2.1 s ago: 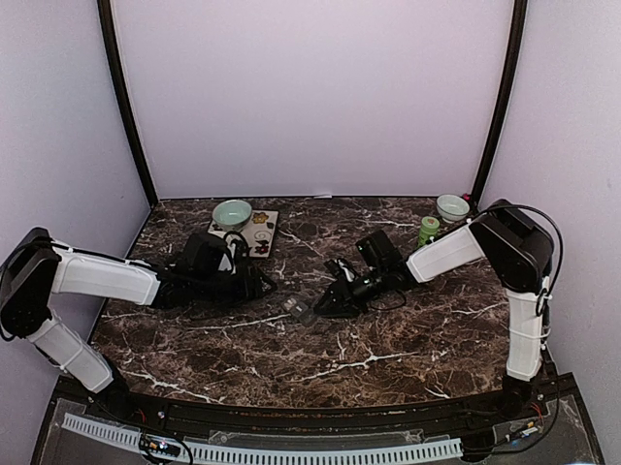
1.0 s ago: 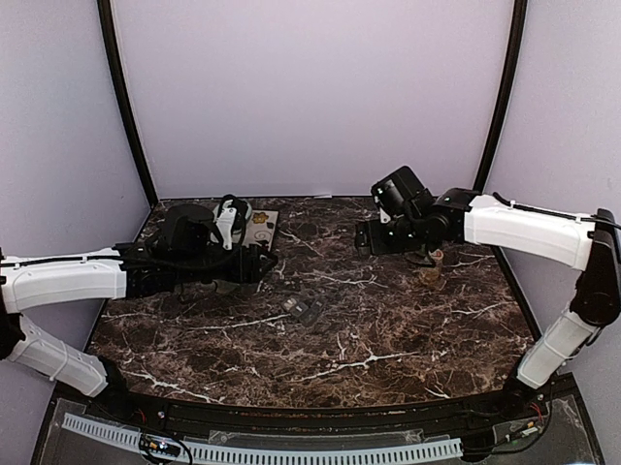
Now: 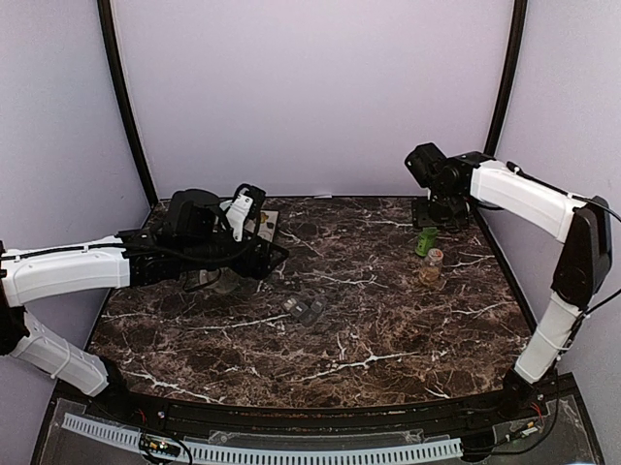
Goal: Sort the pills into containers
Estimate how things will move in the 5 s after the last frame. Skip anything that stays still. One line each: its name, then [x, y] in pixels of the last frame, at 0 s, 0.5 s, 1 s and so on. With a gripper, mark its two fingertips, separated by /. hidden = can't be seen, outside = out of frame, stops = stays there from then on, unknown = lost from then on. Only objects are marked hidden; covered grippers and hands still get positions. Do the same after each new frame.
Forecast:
clear pill bottle with tan pills: [432, 266] [432, 266] [432, 266] [432, 266] [432, 267] [431, 267] [398, 244] [345, 218] [323, 217] [318, 218] [311, 221]
robot's left gripper: [261, 240]/[287, 254] [264, 242]/[289, 256] [263, 245]/[288, 259] [263, 246]/[288, 260] [264, 249]/[289, 263] [265, 251]/[289, 265] [275, 254]/[296, 259] [281, 245]/[292, 231] [289, 236]/[287, 215] [292, 231]/[285, 209] [297, 231]/[289, 211]
robot's right gripper: [422, 225]/[454, 223] [425, 248]/[457, 247] [427, 251]/[456, 253] [426, 252]/[450, 254] [426, 253]/[444, 254] [428, 253]/[441, 254] [397, 229]/[411, 233] [357, 200]/[366, 209] [342, 198]/[348, 208] [336, 199]/[341, 209] [328, 202]/[333, 212]

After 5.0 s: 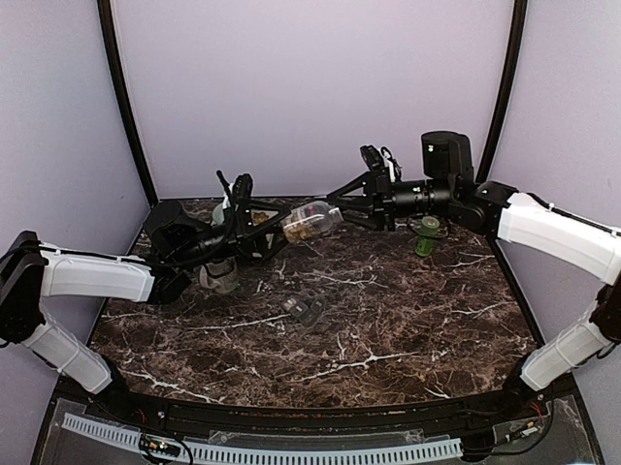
clear pill bottle with tan pills: [311, 221] [307, 225] [303, 222] [303, 221] [305, 221] [306, 220] [306, 218] [307, 217] [306, 217] [309, 211] [311, 207]
robot's left gripper: [296, 231]/[288, 210] [298, 234]/[291, 216] [301, 235]/[297, 221] [301, 233]/[296, 221] [303, 231]/[295, 216] [310, 235]/[300, 219] [302, 220]/[295, 211] [301, 225]/[300, 220] [300, 229]/[301, 226] [304, 219]/[302, 211] [312, 218]/[305, 202]
robot's right gripper: [328, 201]/[333, 212] [322, 205]/[327, 216] [317, 204]/[322, 215] [316, 203]/[320, 213] [321, 207]/[323, 208] [328, 213]/[330, 208] [323, 208]/[329, 209] [321, 201]/[331, 216] [324, 210]/[330, 218] [329, 201]/[333, 205] [336, 198]/[341, 193]

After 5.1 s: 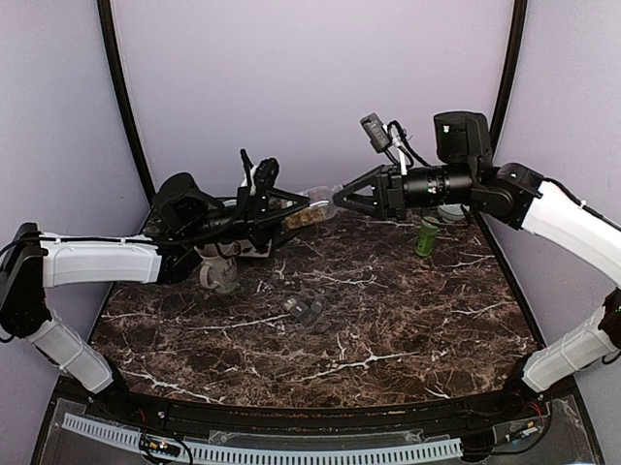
robot's left gripper: [312, 219]/[306, 202] [312, 223]/[308, 206] [306, 216]/[302, 205] [306, 215]/[304, 210] [306, 215]/[305, 211] [307, 213]/[302, 205] [309, 215]/[302, 203] [306, 214]/[300, 204] [303, 209]/[299, 202] [301, 212]/[298, 208] [298, 213]/[296, 207]
robot's right gripper: [336, 199]/[341, 193] [334, 204]/[347, 192] [335, 180]/[352, 191] [335, 184]/[347, 207] [329, 199]/[338, 216] [331, 201]/[336, 205] [334, 203]/[340, 199] [330, 204]/[342, 198] [332, 186]/[345, 201] [327, 189]/[336, 206] [331, 198]/[331, 198]

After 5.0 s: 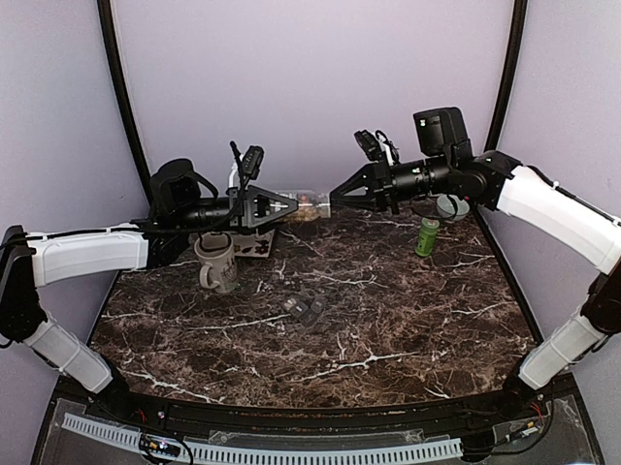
clear pill bottle with tan pills: [300, 205] [303, 205] [301, 202] [294, 199] [284, 190] [270, 129] [242, 85] [241, 84] [253, 107] [267, 143] [276, 162]
robot's left gripper: [298, 212]/[296, 207] [301, 210]/[298, 203] [298, 208]/[294, 201] [294, 205]/[287, 197] [283, 206]/[272, 193] [274, 135]/[252, 122] [253, 115]/[230, 102] [232, 54]/[206, 45] [265, 125]/[246, 110] [275, 155]/[257, 138] [280, 172]/[263, 156]
robot's right gripper: [331, 198]/[331, 198] [327, 183]/[336, 194] [328, 185]/[337, 203] [326, 182]/[333, 201] [326, 168]/[333, 187] [324, 163]/[333, 182] [317, 159]/[327, 179] [311, 148]/[322, 169] [313, 133]/[324, 154] [307, 141]/[320, 162] [304, 136]/[316, 157]

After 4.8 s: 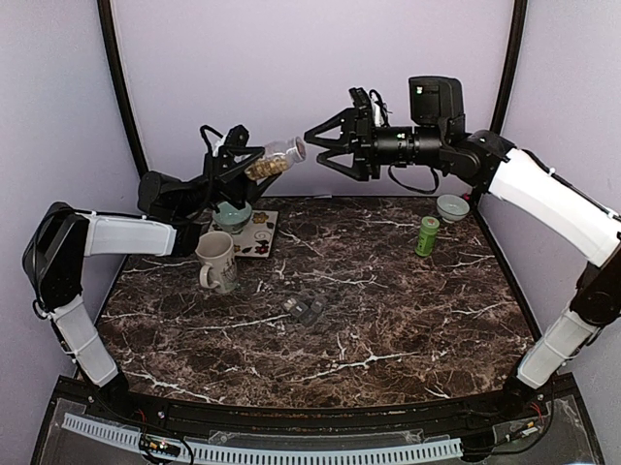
clear pill bottle with tan pills: [275, 160] [277, 165] [279, 169] [282, 169] [295, 167] [294, 165] [300, 171] [306, 177] stops
robot's left gripper: [279, 170]/[263, 153] [281, 175]/[265, 160] [284, 177]/[269, 162] [287, 176]/[272, 160] [302, 176]/[287, 157] [300, 173]/[286, 155] [307, 183]/[294, 167] [310, 187]/[299, 173] stops
robot's right gripper: [305, 138]/[318, 159] [291, 148]/[305, 169] [293, 153]/[302, 165] [296, 155]/[306, 163] [314, 159]/[322, 156] [306, 157]/[321, 152] [326, 151]/[345, 168] [328, 148]/[343, 175] [326, 153]/[340, 179] [326, 157]/[339, 181] [325, 162]/[338, 185]

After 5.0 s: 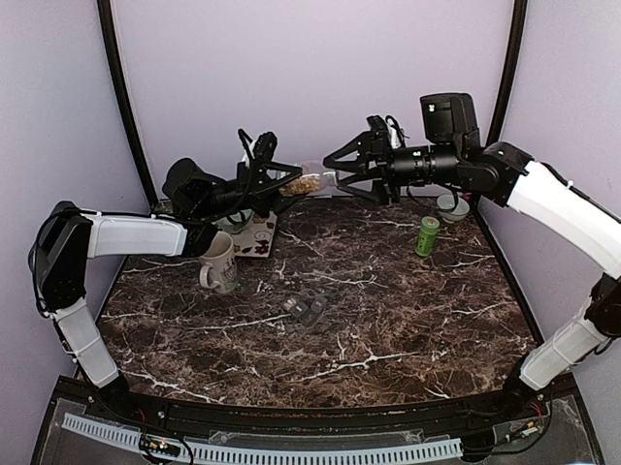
clear pill bottle with tan pills: [308, 179] [308, 179] [304, 172] [307, 172] [306, 172] [304, 169] [302, 163] [304, 166] stops
robot's left gripper: [310, 187]/[300, 174] [310, 187]/[300, 173] [307, 180]/[295, 165] [309, 181]/[296, 165] [308, 181]/[294, 163] [309, 182]/[295, 164] [305, 172]/[290, 155] [306, 174]/[291, 157] [309, 179]/[295, 163] stops
robot's right gripper: [324, 163]/[337, 185] [323, 172]/[331, 186] [321, 169]/[328, 176] [327, 174]/[334, 173] [327, 176]/[334, 170] [326, 181]/[337, 172] [325, 191]/[341, 180] [346, 163]/[358, 182] [343, 134]/[349, 166] [327, 143]/[337, 175] [321, 156]/[327, 171]

